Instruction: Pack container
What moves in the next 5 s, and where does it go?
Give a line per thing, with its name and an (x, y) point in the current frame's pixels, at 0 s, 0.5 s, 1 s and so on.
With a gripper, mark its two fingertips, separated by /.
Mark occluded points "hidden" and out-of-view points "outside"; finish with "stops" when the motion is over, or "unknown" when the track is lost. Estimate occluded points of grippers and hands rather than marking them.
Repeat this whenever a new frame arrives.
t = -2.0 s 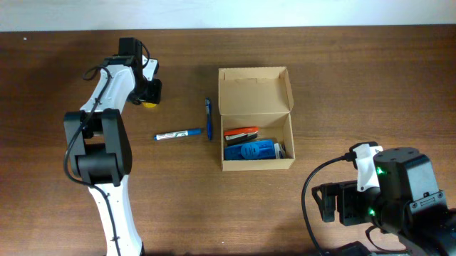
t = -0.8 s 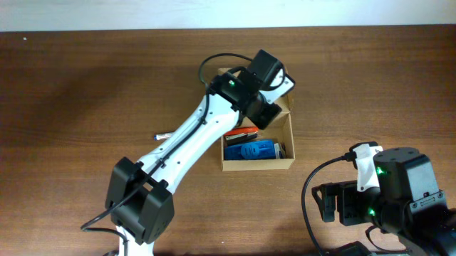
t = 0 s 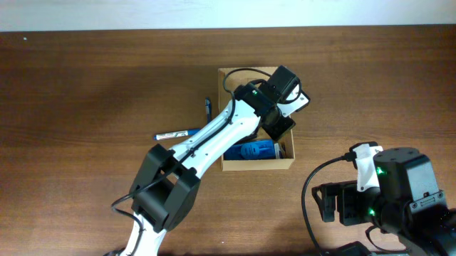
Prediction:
white marker with blue cap: (178, 134) (178, 134) (178, 134) (178, 134) (178, 134) (178, 134) (178, 134) (178, 134) (177, 137) (191, 116) hidden
robot's left gripper: (276, 119)/(287, 132) (276, 123)/(287, 136) (275, 122)/(289, 138) (262, 120)/(278, 137) (190, 114)/(210, 129) (175, 128)/(191, 143) (165, 129)/(180, 144) (171, 132)/(179, 140) (175, 140)/(177, 142) (185, 120)/(187, 122) (240, 123)/(241, 126)

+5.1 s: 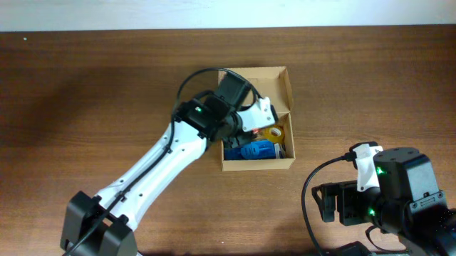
robot's left gripper: (248, 128)/(249, 131) (257, 146)/(258, 149) (256, 154)/(256, 156) (254, 154)/(254, 158) (253, 145)/(253, 153) (220, 99)/(226, 104) (200, 102)/(208, 104) (199, 115)/(210, 117) (200, 121)/(211, 120) (197, 123)/(209, 122) (202, 129)/(207, 129)

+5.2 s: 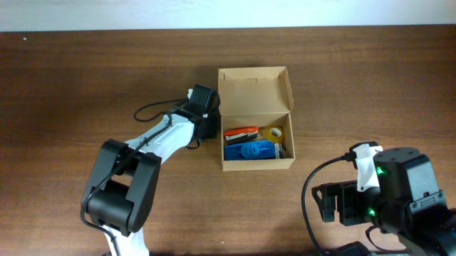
blue pen: hidden (207, 90) (274, 127) (264, 149) (259, 152) (259, 152) (259, 152) (259, 152) (259, 152) (257, 152) (254, 152)
robot's left gripper: (202, 129)/(204, 129) (189, 101)/(191, 101) (261, 128)/(261, 129) (251, 150)/(251, 151) (247, 140)/(249, 155) (223, 85)/(225, 88) (190, 74)/(190, 74) (197, 78)/(197, 78) (201, 83)/(201, 83) stops
robot's right gripper: (314, 192)/(355, 186) (314, 192)/(355, 186) (314, 192)/(355, 186) (314, 192)/(355, 186) (314, 192)/(355, 186) (314, 192)/(355, 186) (312, 183)/(353, 177) (305, 109)/(316, 108) (322, 100)/(322, 100) (290, 129)/(290, 129) (304, 110)/(304, 110)

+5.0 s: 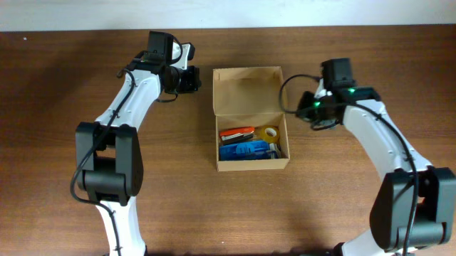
cardboard box with hinged lid: (251, 119) (250, 118) (249, 117) (248, 118) (248, 128) (251, 141) stops
robot's left gripper: (201, 84)/(201, 84) (203, 82)/(203, 82) (218, 78)/(218, 78) (218, 64)/(218, 64) (222, 82)/(222, 82) (224, 102)/(224, 102) (221, 107)/(221, 107) (218, 112)/(218, 112) (221, 148)/(221, 148) stops
robot's right gripper: (300, 115)/(300, 115) (294, 90)/(294, 90) (277, 84)/(277, 84) (277, 78)/(277, 78) (276, 94)/(276, 94) (289, 100)/(289, 100) (275, 135)/(275, 135) (275, 144)/(275, 144) (289, 115)/(289, 115) (292, 128)/(292, 128) (282, 158)/(282, 158)

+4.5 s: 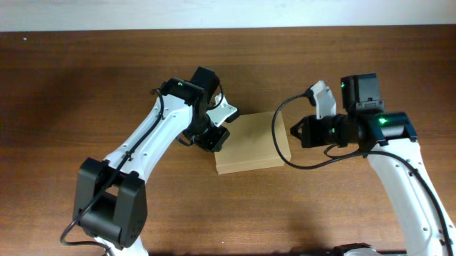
robot's left gripper: (220, 150)/(220, 150) (221, 150)/(221, 150) (190, 116)/(190, 116) (200, 130)/(200, 130) (197, 135)/(197, 135) (185, 155)/(185, 155) (163, 152)/(199, 170) (150, 157)/(188, 184) (157, 170)/(190, 188) (153, 169)/(187, 186) (153, 169)/(187, 186)
robot's right gripper: (292, 131)/(292, 131) (282, 158)/(282, 158) (301, 137)/(301, 137) (290, 151)/(290, 151) (287, 149)/(287, 149) (321, 175)/(321, 175) (309, 186)/(343, 179) stops

